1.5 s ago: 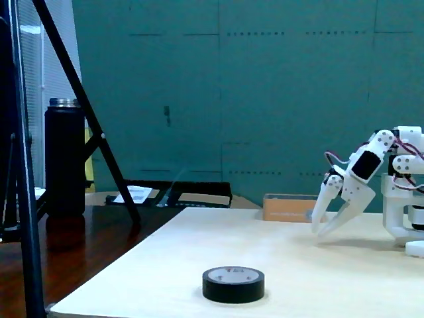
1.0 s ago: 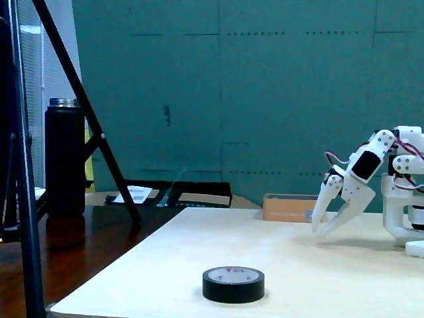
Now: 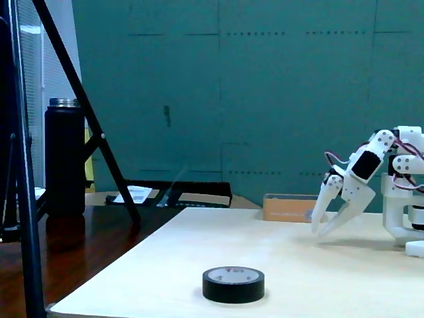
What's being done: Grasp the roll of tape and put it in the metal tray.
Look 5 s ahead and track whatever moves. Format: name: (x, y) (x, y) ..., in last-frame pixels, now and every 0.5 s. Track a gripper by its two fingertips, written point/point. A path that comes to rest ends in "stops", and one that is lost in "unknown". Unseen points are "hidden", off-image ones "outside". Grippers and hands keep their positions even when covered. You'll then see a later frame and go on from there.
white robot gripper: (315, 232)/(319, 236) (315, 232)/(319, 236) (315, 232)/(319, 236) (315, 232)/(319, 236) (314, 232)/(319, 236) (314, 232)/(319, 236) (309, 217)/(313, 222) (292, 153)/(295, 159) (291, 124)/(293, 130) (280, 164)/(284, 169) (270, 203)/(276, 208)

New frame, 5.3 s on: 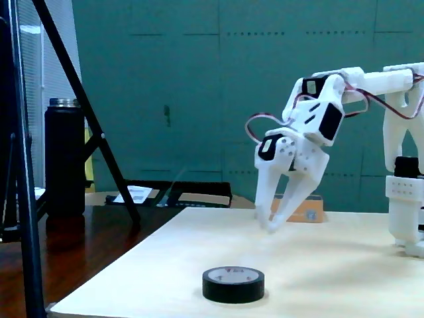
black roll of tape: (233, 285) (233, 285) (233, 285) (233, 285) (233, 285) (234, 285) (238, 270) (203, 158) (187, 106) (213, 132) (244, 157)
white robot gripper: (264, 227)/(270, 232) (248, 259)/(256, 263) (254, 264)/(266, 266) (240, 268)/(271, 271) (239, 279)/(276, 281) (246, 286)/(278, 287) (253, 274)/(273, 276) (214, 168)/(224, 178) (196, 115)/(202, 127) (221, 136)/(227, 144) (252, 156)/(259, 161)

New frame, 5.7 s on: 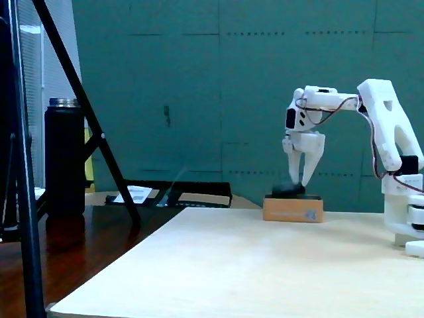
white robot gripper: (296, 184)/(303, 186) (282, 175)/(291, 178) (232, 116)/(237, 121) (257, 79)/(260, 85) (302, 50)/(304, 58) (315, 106)/(317, 113) (309, 203)/(313, 207) (314, 232)/(319, 236) stops

